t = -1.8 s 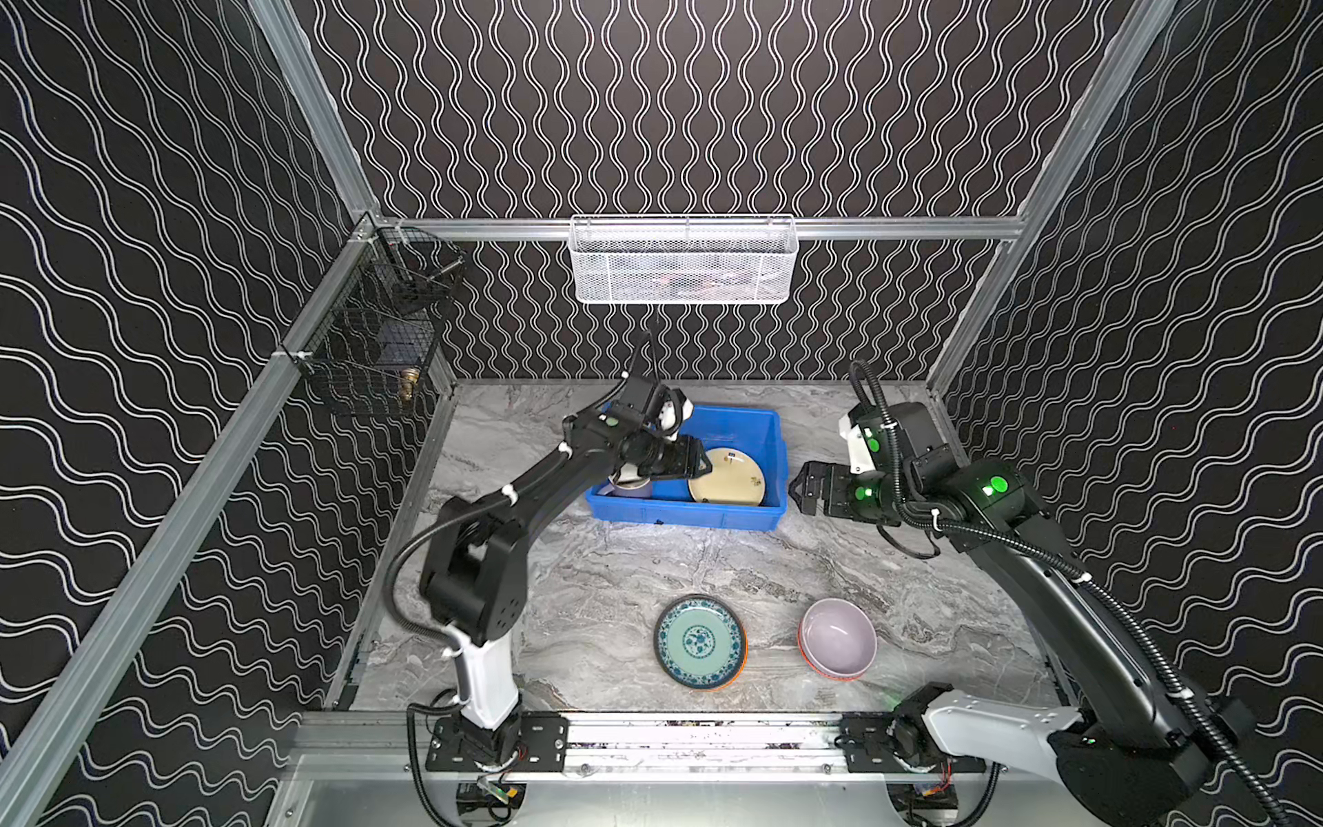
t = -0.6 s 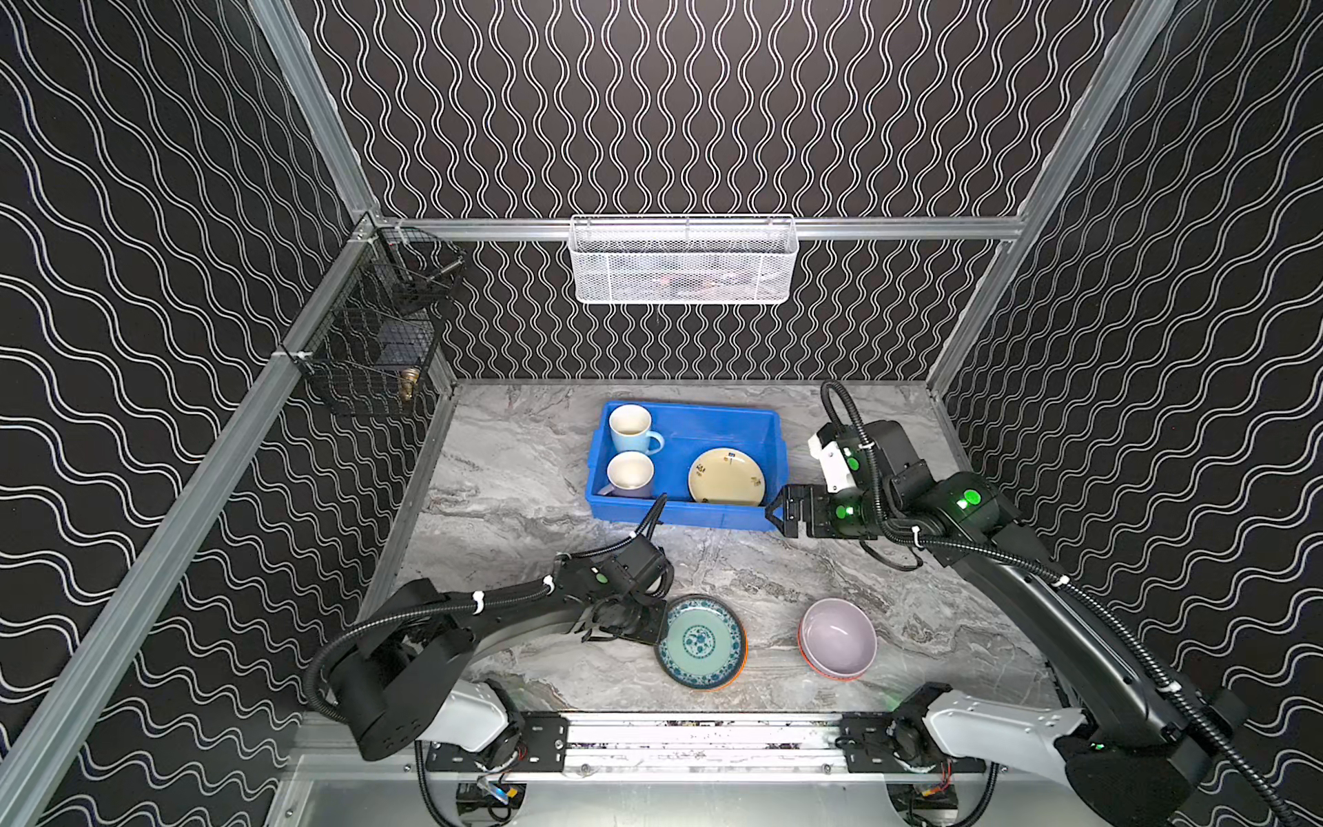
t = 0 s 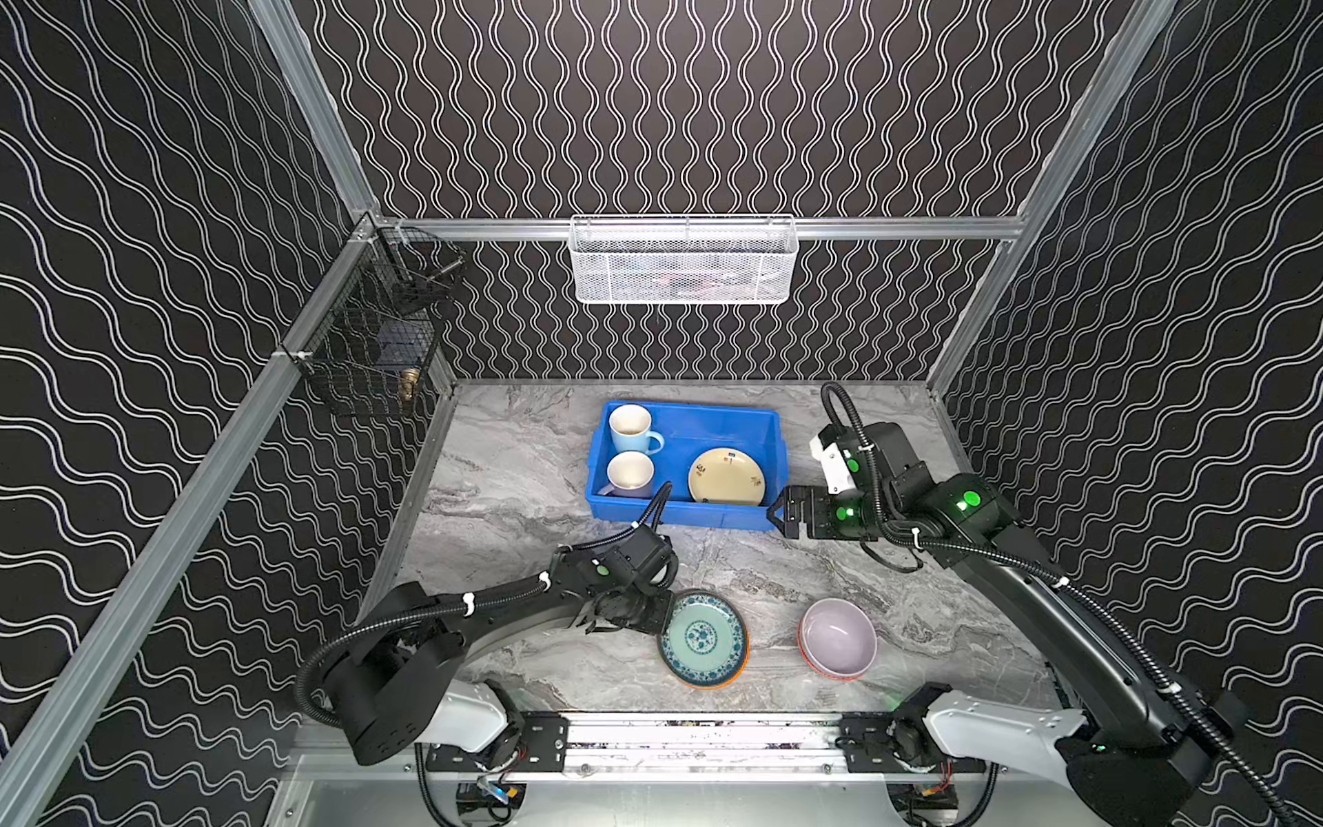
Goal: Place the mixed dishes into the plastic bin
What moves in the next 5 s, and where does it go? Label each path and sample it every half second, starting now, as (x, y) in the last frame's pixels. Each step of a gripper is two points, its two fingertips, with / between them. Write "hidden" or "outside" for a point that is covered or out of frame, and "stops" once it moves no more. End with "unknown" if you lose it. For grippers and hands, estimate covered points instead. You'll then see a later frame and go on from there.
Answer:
green patterned plate: (703, 637) (694, 630) (690, 614) (717, 538) (731, 472) stops
robot's left gripper: (666, 618)/(668, 618) (663, 617)/(665, 618) (654, 595)/(656, 596) (676, 518)/(678, 518) (697, 457)/(699, 457) (697, 457)/(699, 457) (689, 461)/(703, 461) (691, 456)/(710, 456) (646, 578)/(670, 584) (646, 639)/(670, 643) (679, 635)/(680, 635)

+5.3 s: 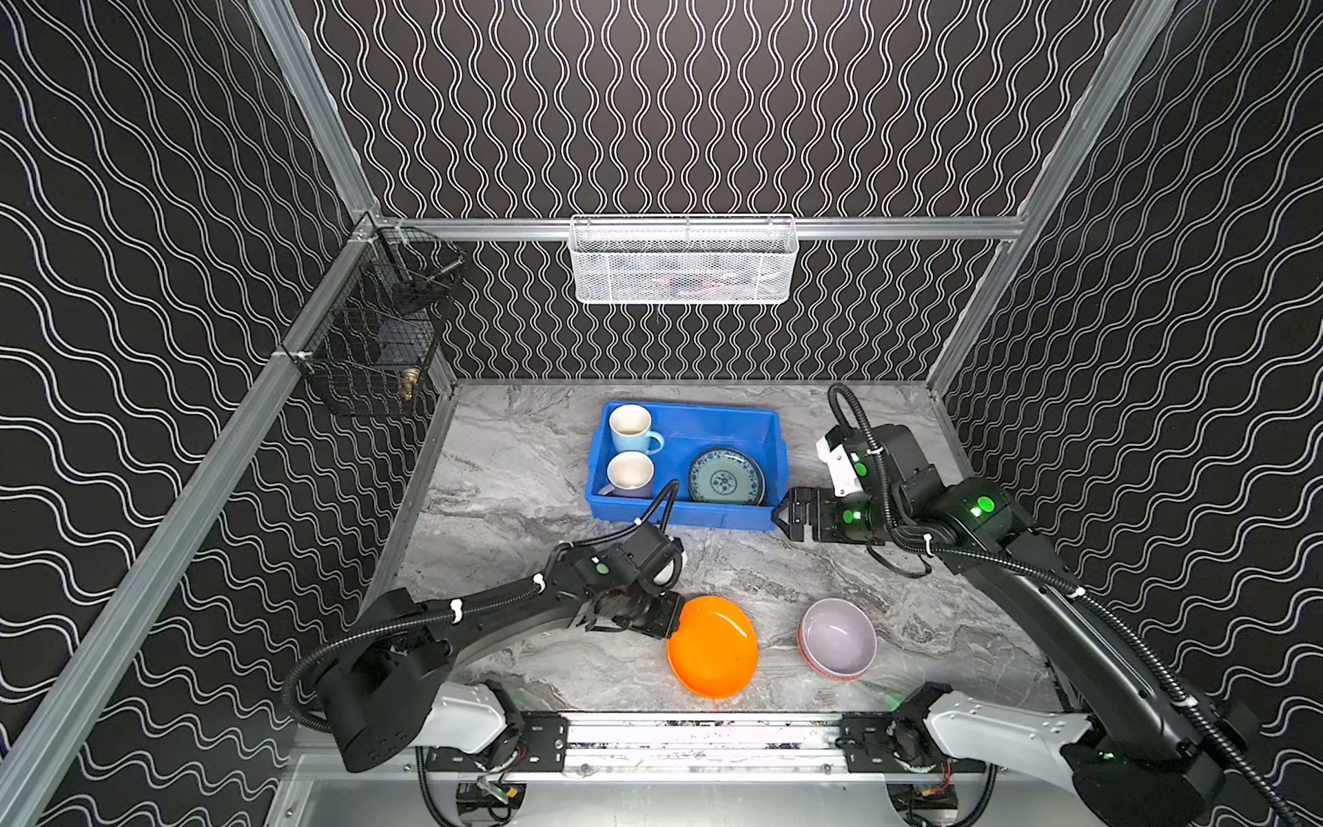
orange plate: (713, 647) (713, 513) (720, 471) (724, 470) (726, 478) stops
robot's left gripper: (679, 625)/(681, 626) (677, 501)/(678, 502) (690, 448)/(691, 448) (692, 457)/(693, 457) (687, 457)/(705, 457) (689, 463)/(694, 463) (692, 463)/(698, 463) (698, 464)/(702, 464) (686, 447)/(710, 448) (676, 543)/(718, 561) (673, 540)/(717, 562)
robot's right gripper: (774, 516)/(826, 517) (774, 501)/(827, 502) (780, 486)/(835, 490) (773, 481)/(829, 485) (776, 478)/(832, 483) (780, 481)/(835, 485) (783, 482)/(839, 487) (790, 483)/(846, 488) (825, 538)/(887, 549) (845, 621)/(896, 637) (844, 639)/(873, 649)

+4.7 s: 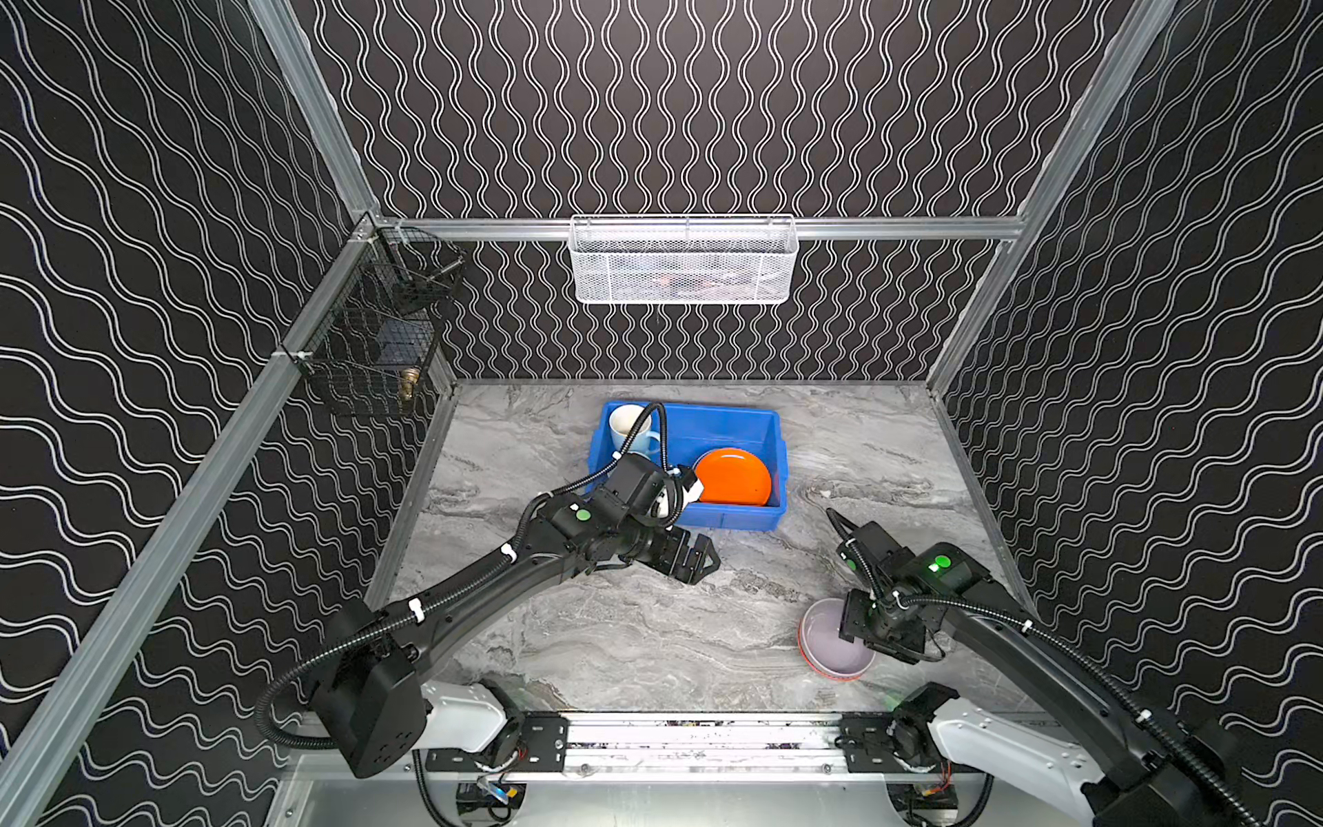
lavender bowl: (837, 637) (827, 631) (808, 612) (793, 579) (782, 527) (757, 478) (738, 466) (730, 474) stops
red and white patterned bowl: (835, 641) (825, 635) (807, 617) (797, 605) stops
robot's left gripper: (677, 545)/(720, 564) (674, 536)/(718, 560) (675, 525)/(719, 550) (665, 521)/(710, 547) (649, 507)/(697, 531) (619, 477)/(669, 493) (617, 476)/(665, 491) (616, 480)/(664, 494) (619, 477)/(666, 491) (624, 499)/(670, 510) (614, 513)/(660, 525)
robot's right gripper: (846, 634)/(884, 646) (848, 639)/(865, 645) (841, 620)/(845, 621) (828, 590)/(830, 590) (816, 534)/(817, 534) (785, 468)/(786, 468) (762, 467)/(763, 467) (755, 473)/(764, 475) (768, 440)/(800, 446) (806, 573)/(839, 582) (808, 611)/(830, 618)

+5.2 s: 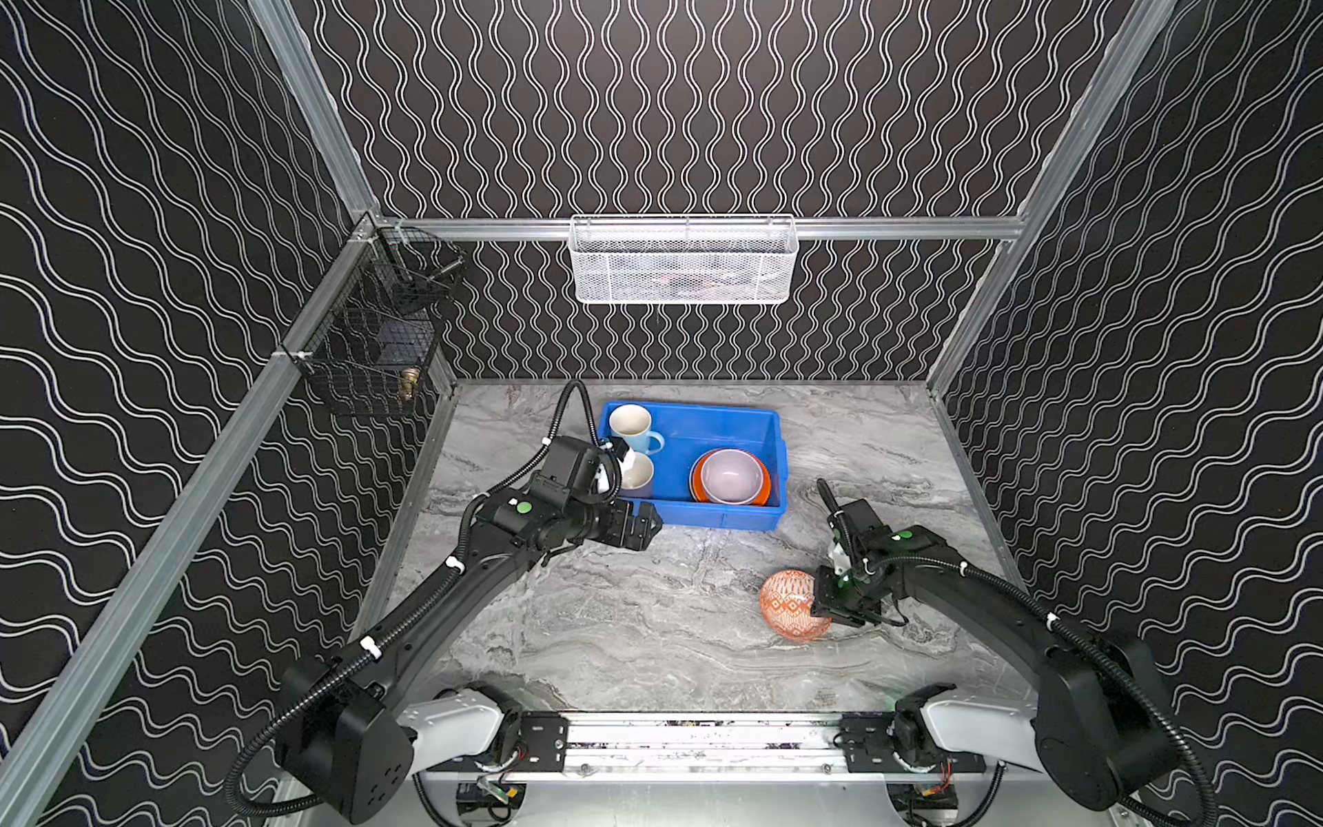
red and white patterned bowl: (796, 604) (790, 600) (800, 602) (800, 602) (799, 599) (797, 589) (784, 548) (760, 479) (740, 468) stops
robot's right gripper: (811, 612)/(825, 616) (822, 601)/(826, 602) (819, 604)/(827, 607) (815, 584)/(824, 587) (818, 594)/(837, 598) (820, 606)/(823, 607) (818, 557)/(821, 558) (788, 484)/(790, 484) (763, 471)/(765, 472) (750, 471)/(754, 472) (747, 464)/(762, 466)

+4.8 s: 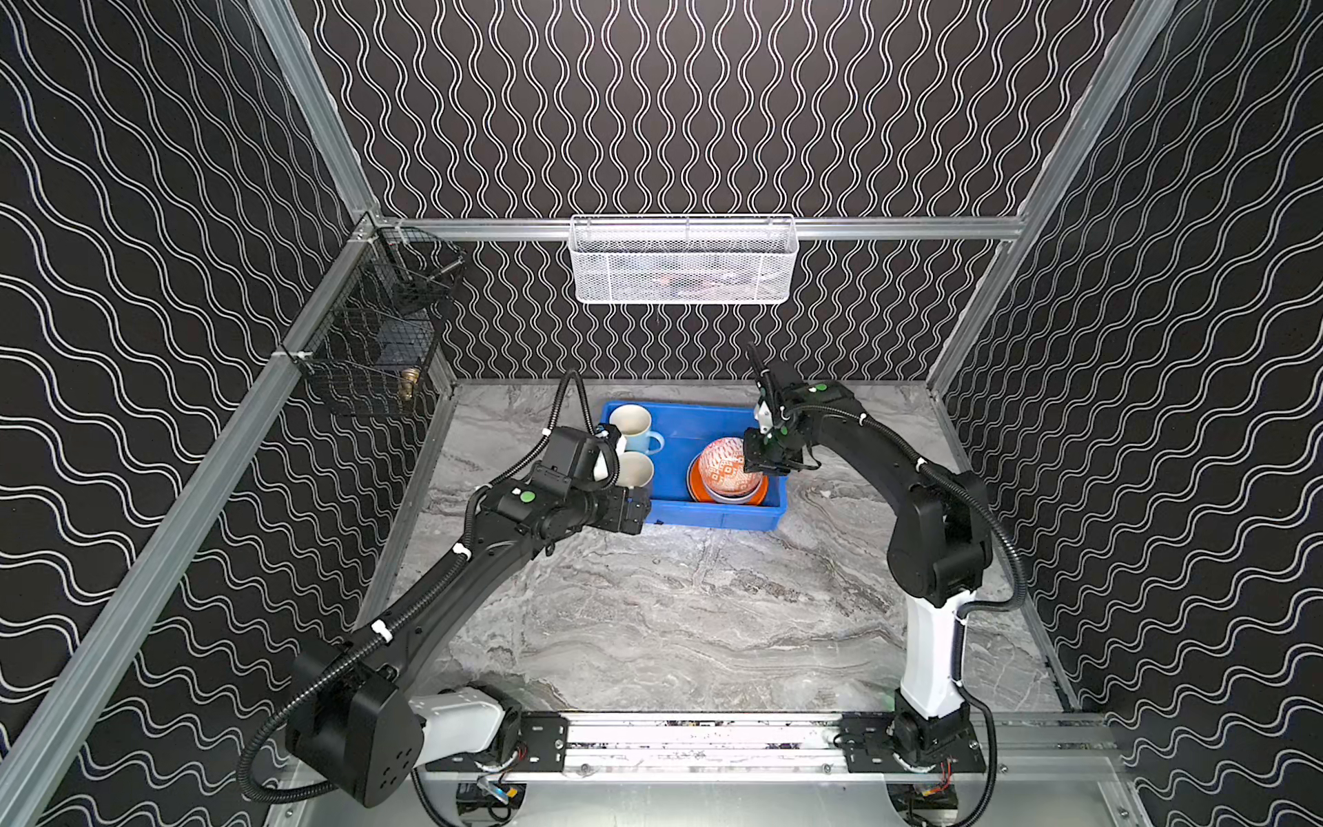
robot's left gripper: (600, 493)/(648, 504) (601, 492)/(650, 502) (600, 492)/(649, 503) (600, 492)/(649, 503) (599, 494)/(648, 504) (570, 485)/(622, 491) (520, 504)/(574, 504) (506, 510)/(557, 506) (512, 508)/(561, 504) (523, 499)/(571, 498) (525, 498)/(573, 498)
robot's right gripper: (746, 469)/(758, 470) (752, 468)/(766, 469) (761, 478)/(765, 479) (755, 477)/(760, 478) (746, 470)/(765, 473) (771, 458)/(819, 465) (831, 500)/(884, 515) (860, 499)/(914, 512) (860, 502)/(910, 516) (862, 493)/(913, 502) (866, 490)/(916, 500)

